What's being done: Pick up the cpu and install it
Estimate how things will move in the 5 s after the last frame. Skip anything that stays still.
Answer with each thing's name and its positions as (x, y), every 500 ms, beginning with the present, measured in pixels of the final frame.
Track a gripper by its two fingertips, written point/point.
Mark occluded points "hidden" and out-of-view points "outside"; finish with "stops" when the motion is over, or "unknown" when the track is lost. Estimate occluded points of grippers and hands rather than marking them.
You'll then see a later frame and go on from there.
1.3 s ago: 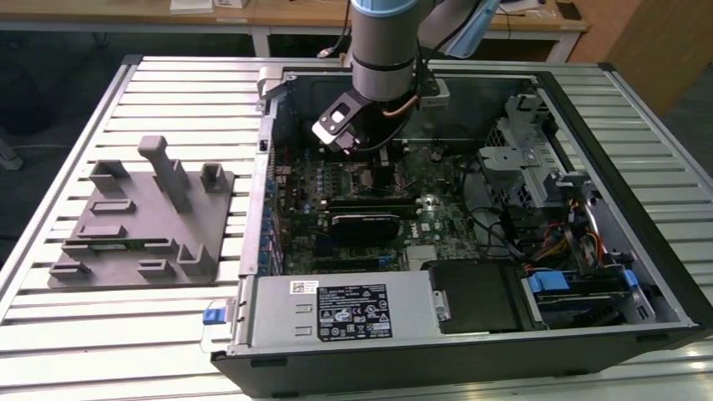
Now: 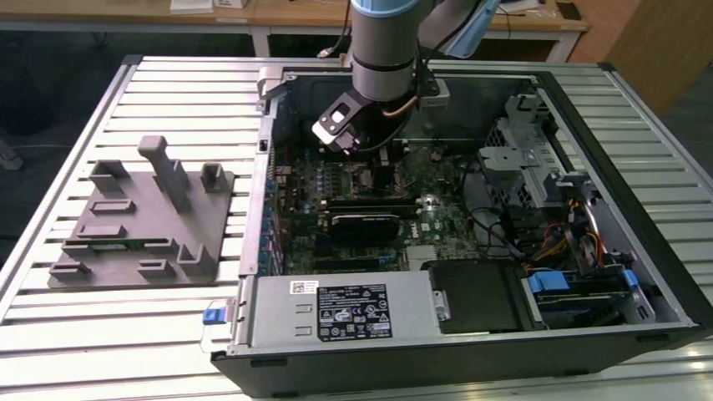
gripper: (377, 196)/(374, 174) (377, 195)/(373, 172) (377, 194)/(373, 171) (377, 193)/(374, 171) (377, 192)/(374, 170) (378, 191)/(374, 169) (377, 191)/(374, 169) (377, 187)/(375, 174) stops

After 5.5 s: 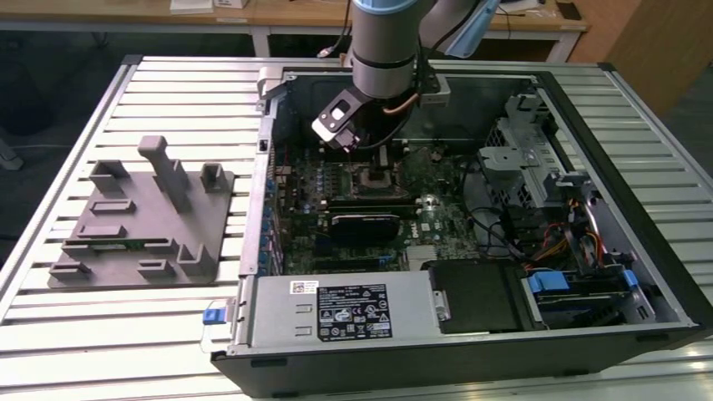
gripper: (375, 183)/(375, 182) (375, 183)/(375, 182) (375, 182)/(375, 182) (376, 180)/(376, 180) (377, 174)/(377, 174) (378, 166)/(378, 166) (379, 158)/(379, 158) stops

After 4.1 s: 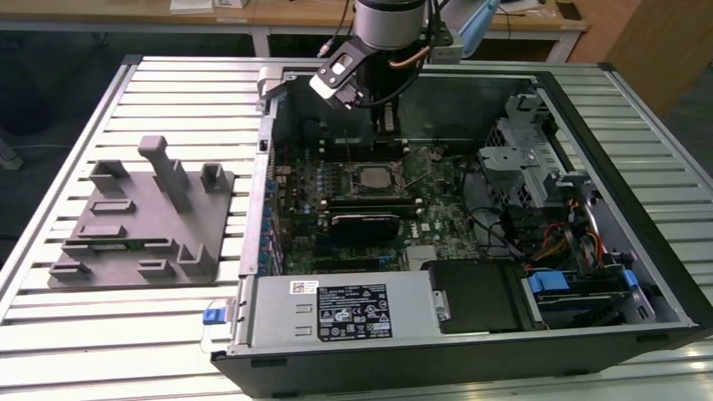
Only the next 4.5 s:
gripper: (379, 155)/(379, 155) (380, 155)/(380, 155) (383, 155)/(383, 155) (387, 155)/(387, 155) (390, 155)/(390, 155) (393, 155)/(393, 155) (397, 155)/(397, 154) (401, 155)/(401, 154) (406, 155)/(406, 154) (410, 154)/(410, 154)

